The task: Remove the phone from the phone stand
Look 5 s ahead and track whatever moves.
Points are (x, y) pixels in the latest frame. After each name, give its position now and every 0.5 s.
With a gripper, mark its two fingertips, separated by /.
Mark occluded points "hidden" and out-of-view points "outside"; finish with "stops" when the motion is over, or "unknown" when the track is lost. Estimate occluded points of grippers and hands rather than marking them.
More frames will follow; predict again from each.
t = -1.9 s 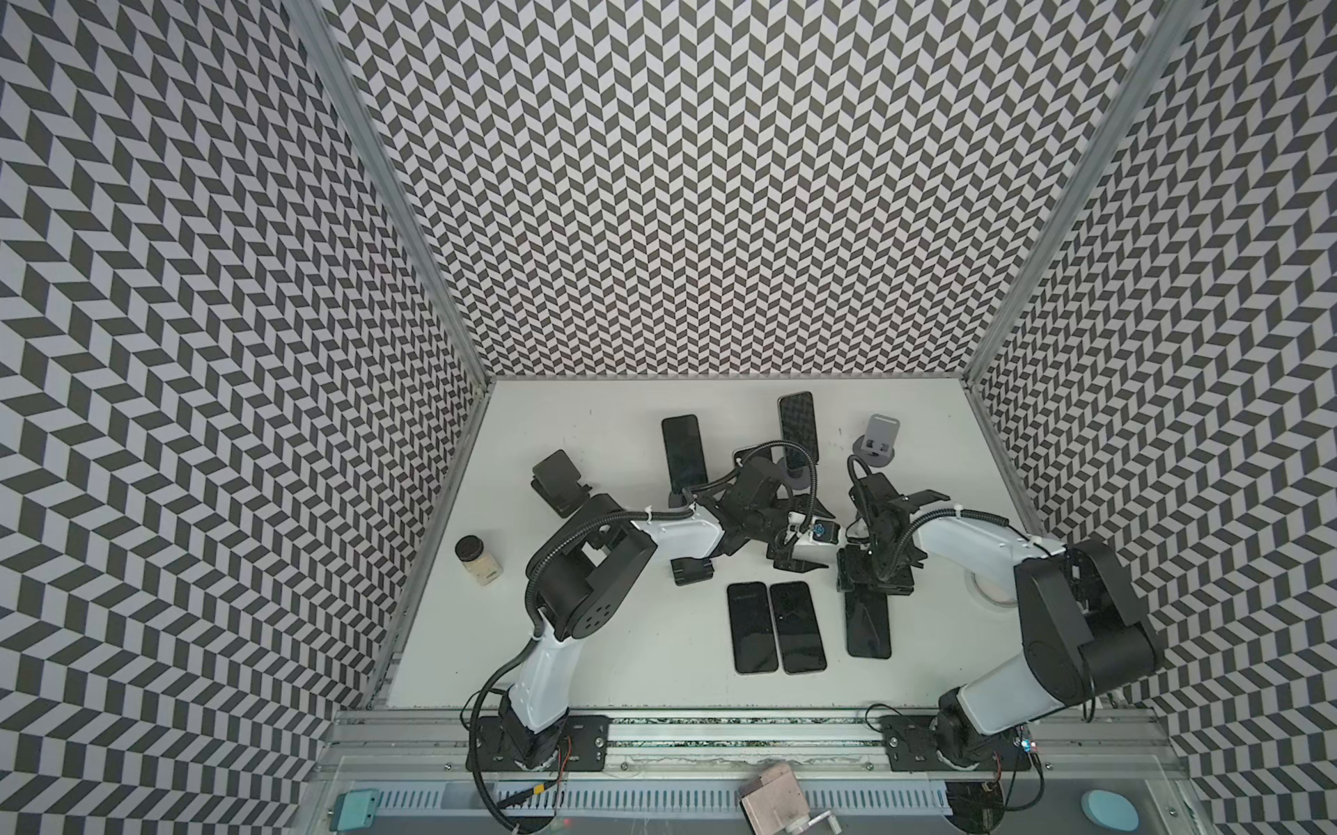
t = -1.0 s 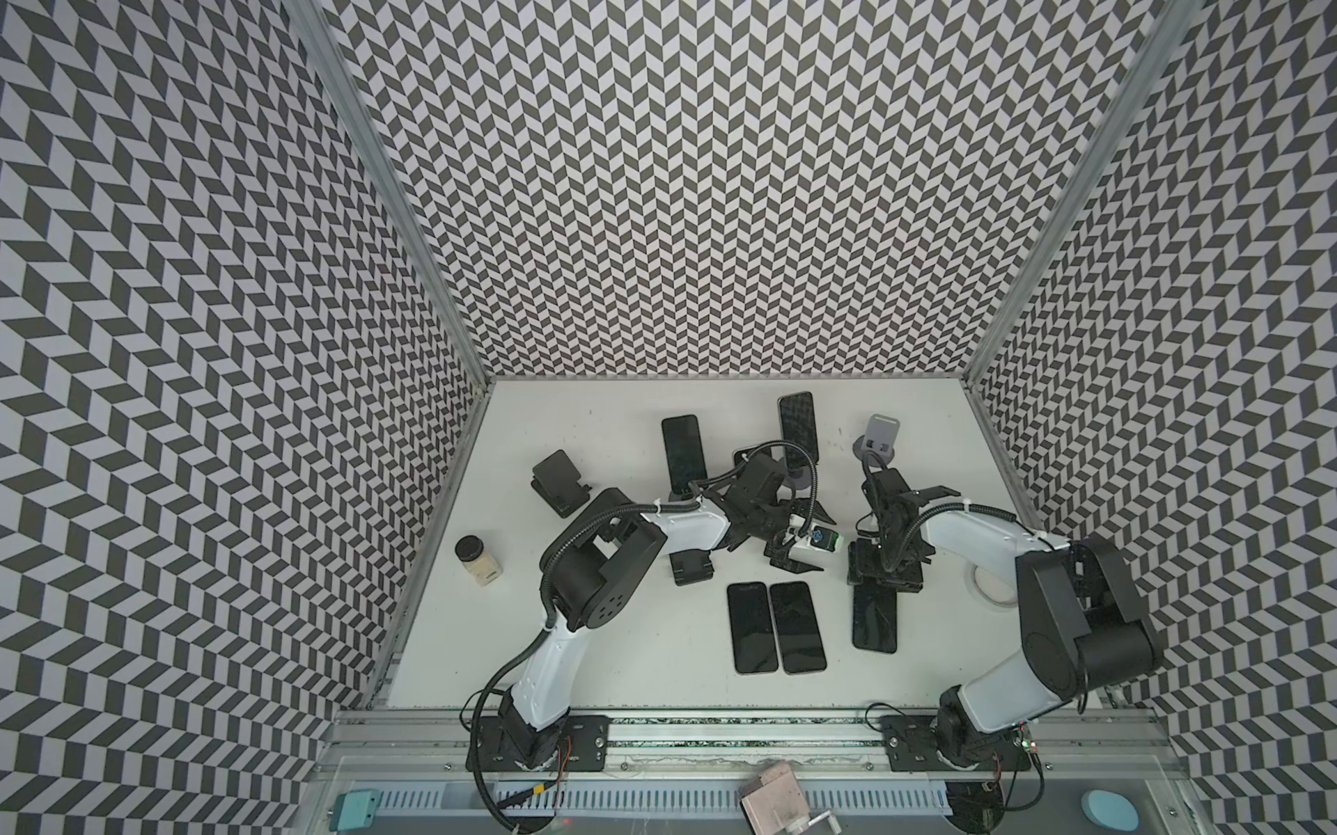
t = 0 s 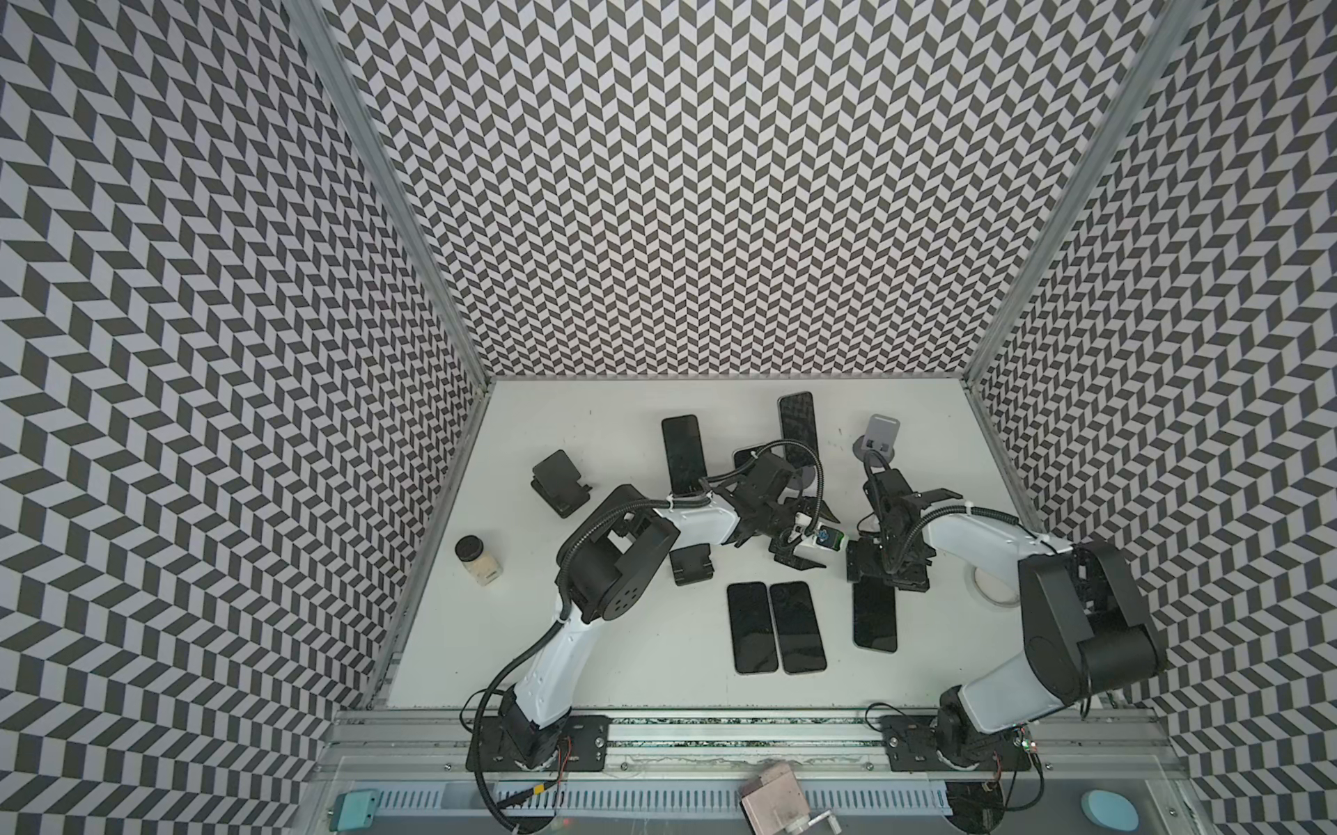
left gripper: (840, 522)/(825, 568) (836, 526)/(821, 572) (842, 497)/(835, 547) (815, 482)/(818, 539) (756, 489)/(773, 555) (686, 508)/(713, 570) (657, 516)/(696, 561) (677, 536)/(711, 569) (694, 545)/(714, 577) (700, 544)/(717, 574) (705, 539)/(723, 568)
right gripper: (846, 576)/(905, 582) (846, 576)/(907, 582) (848, 549)/(905, 557) (824, 525)/(877, 532) (784, 502)/(833, 506) (725, 489)/(773, 493) (700, 495)/(749, 499) (729, 523)/(775, 525) (757, 519)/(805, 521) (770, 523)/(818, 524) (776, 528)/(824, 528)

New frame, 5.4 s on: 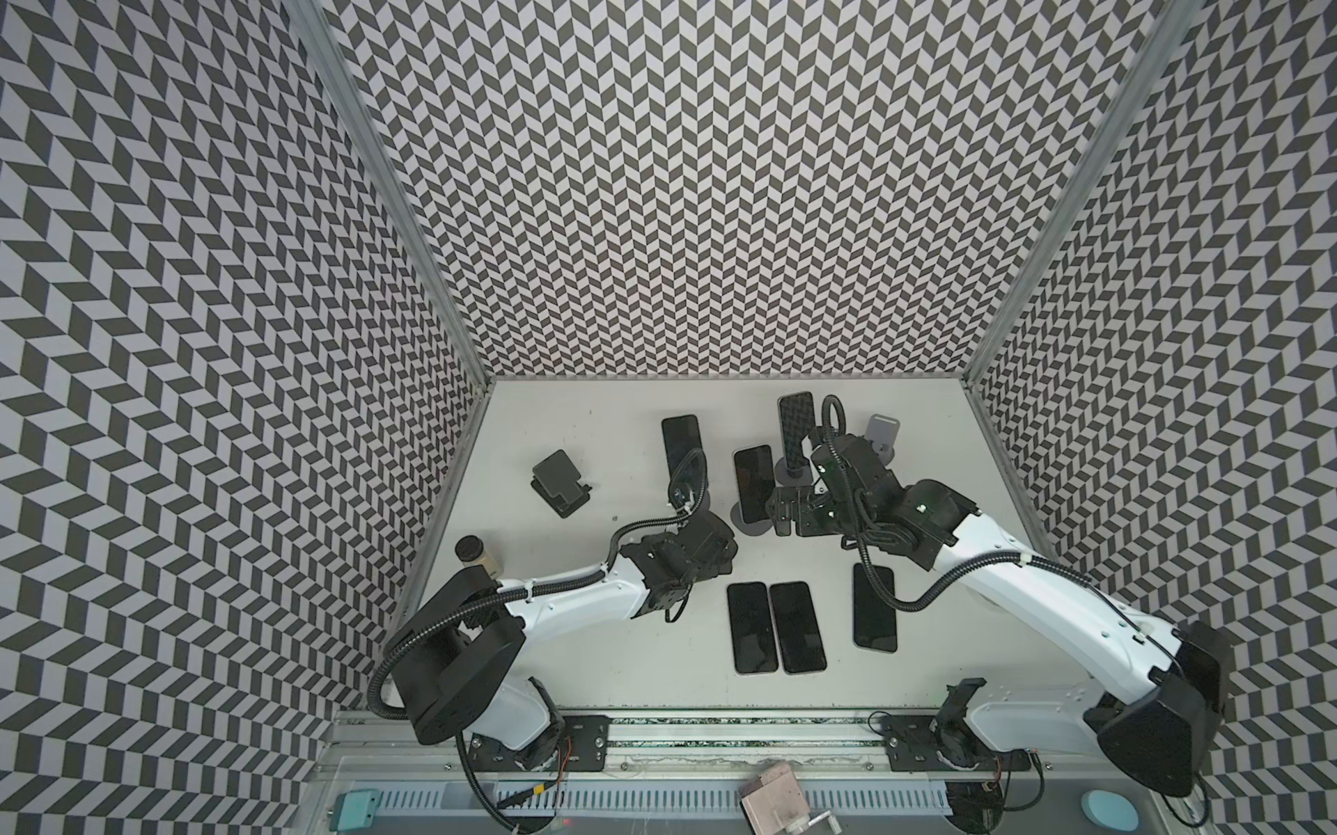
black folding phone stand: hidden hidden (671, 553) (636, 548) (610, 544) (604, 544) (604, 546) (604, 547) (604, 547) hidden hidden
left gripper: (710, 532)/(731, 562) (704, 526)/(723, 555) (683, 531)/(697, 562) (642, 527)/(656, 559) (618, 521)/(631, 552) (614, 511)/(628, 543) (590, 486)/(616, 502) (579, 461)/(622, 467) (626, 470)/(677, 497) (656, 492)/(710, 539) (666, 497)/(722, 550)
right gripper: (777, 530)/(825, 530) (777, 530)/(825, 530) (775, 528)/(823, 528) (768, 526)/(816, 526) (762, 523)/(810, 524) (755, 516)/(803, 518) (748, 506)/(796, 508) (747, 496)/(795, 498) (753, 490)/(801, 495) (755, 478)/(803, 485) (748, 477)/(796, 484)

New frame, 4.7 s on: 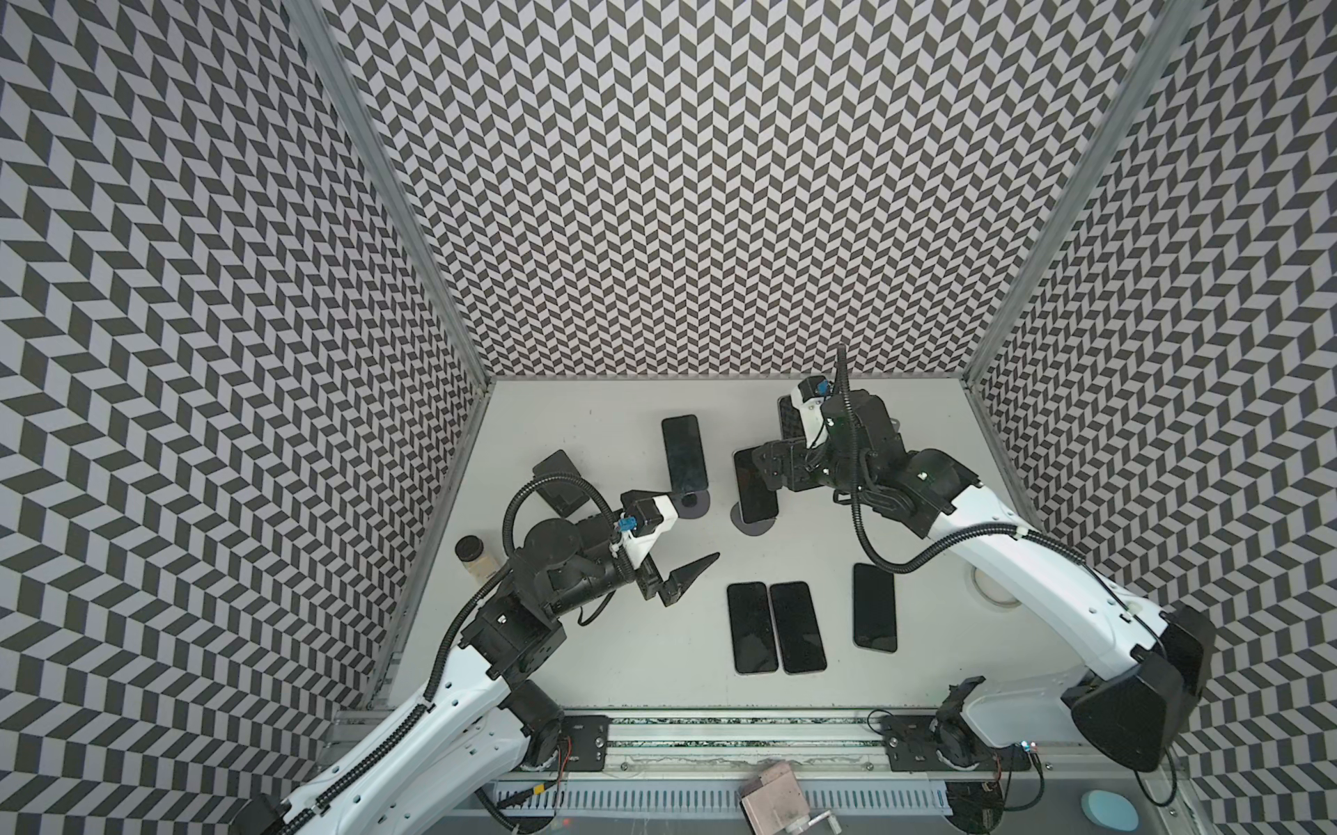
left gripper: (666, 499)/(721, 553) (667, 497)/(723, 549) (667, 496)/(721, 546) (659, 493)/(709, 543) (652, 497)/(702, 543) (660, 492)/(707, 541) (679, 486)/(719, 530) (701, 480)/(734, 517) (711, 480)/(742, 516) stops
right gripper: (756, 474)/(804, 482) (744, 479)/(792, 485) (735, 488)/(783, 491) (731, 495)/(779, 495) (729, 497)/(779, 497) (731, 497)/(779, 495) stops

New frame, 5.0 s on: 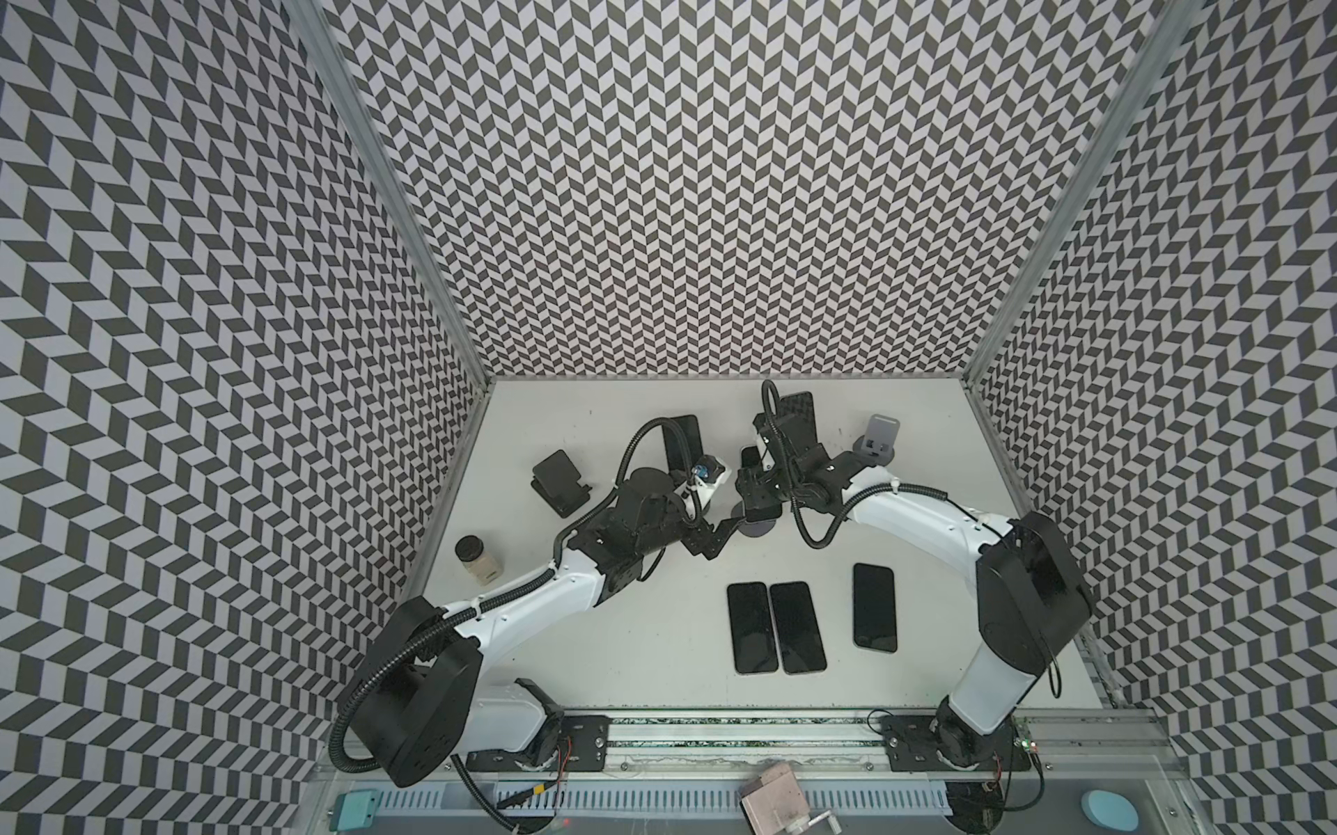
black smartphone: (760, 482) (769, 476) (791, 474) (812, 475) (837, 481) (854, 487) (863, 493) (878, 514) (891, 531) (897, 533) (902, 527)
left gripper: (716, 480)/(746, 516) (720, 480)/(749, 518) (727, 480)/(755, 518) (740, 480)/(767, 517) (754, 476)/(781, 515) (777, 468)/(801, 510) (802, 459)/(823, 505) (821, 473)/(835, 520) (836, 487)/(844, 534) stops
right gripper: (739, 493)/(781, 491) (748, 486)/(790, 484) (768, 484)/(813, 484) (789, 485)/(834, 486) (815, 489)/(859, 492) (833, 493)/(877, 497) (840, 497)/(886, 501) (856, 512)/(901, 518) (870, 524)/(914, 533) (877, 525)/(920, 533) (883, 519)/(925, 528)

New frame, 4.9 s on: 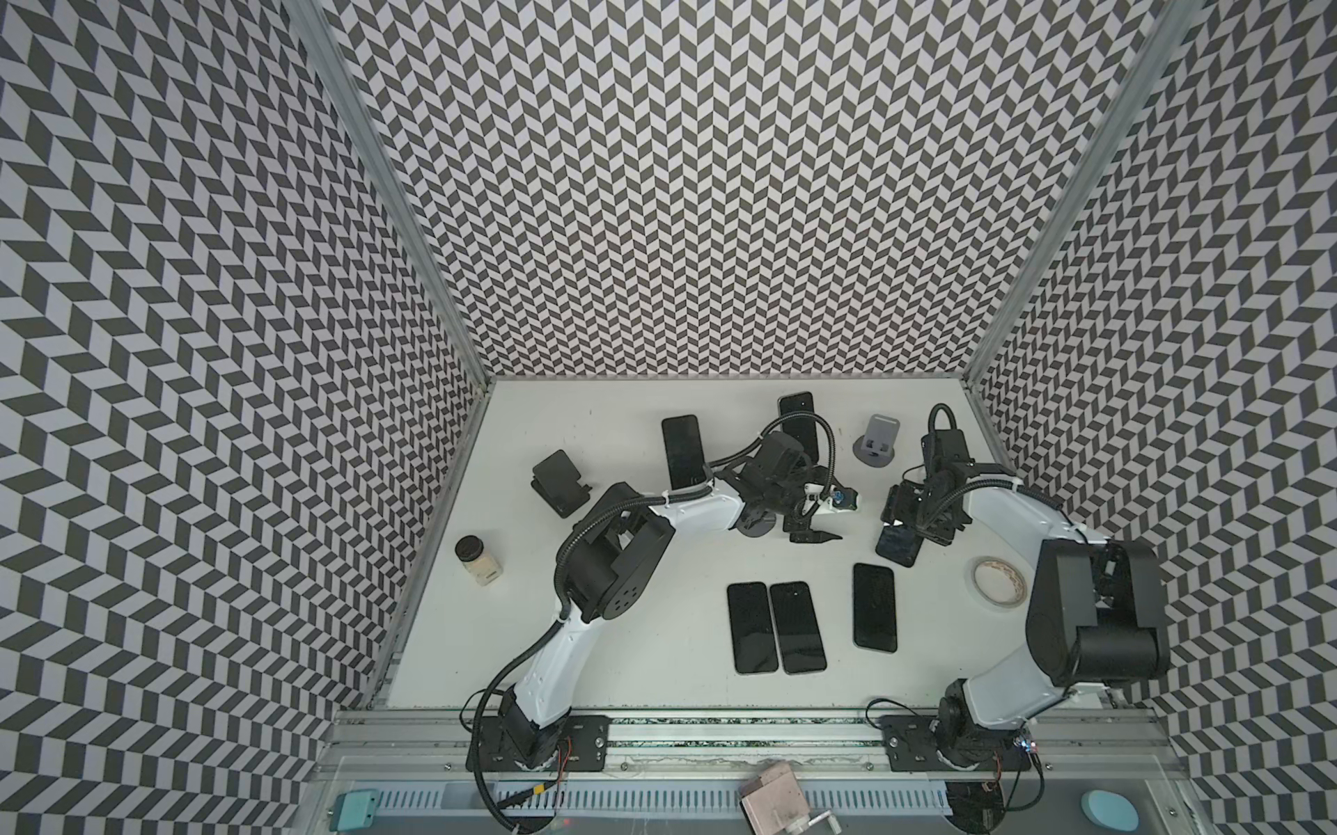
left gripper: (842, 495)/(844, 539) (842, 499)/(838, 543) (838, 502)/(832, 546) (840, 497)/(836, 541) (845, 493)/(840, 538) (860, 482)/(860, 528) (865, 483)/(864, 529) (846, 457)/(853, 505) (785, 444)/(809, 489) (705, 460)/(751, 502) (656, 472)/(710, 504)
right gripper: (884, 520)/(925, 528) (879, 516)/(921, 526) (877, 516)/(919, 526) (875, 517)/(917, 527) (872, 513)/(915, 523) (869, 509)/(913, 519) (868, 505)/(916, 516) (867, 486)/(914, 498) (834, 447)/(878, 457) (790, 435)/(836, 443) (746, 448)/(792, 454)

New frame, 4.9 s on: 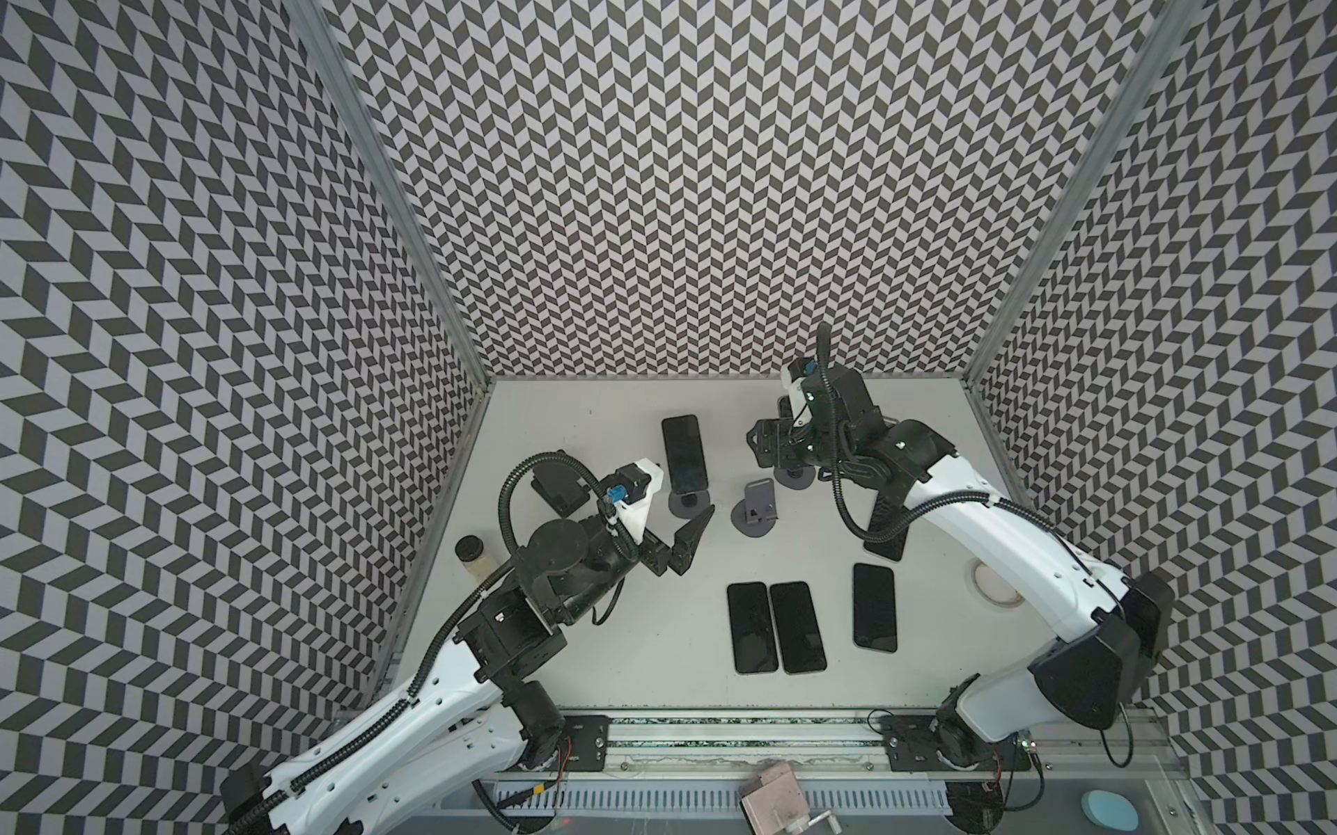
left gripper: (660, 472)/(714, 505) (640, 472)/(694, 500) (620, 472)/(673, 494) (606, 471)/(658, 489) (598, 468)/(648, 481) (588, 474)/(638, 482) stops
right gripper: (750, 447)/(796, 453) (730, 452)/(774, 459) (710, 458)/(753, 464) (694, 461)/(736, 467) (688, 459)/(732, 464) (675, 465)/(720, 466) (662, 470)/(710, 468) stops

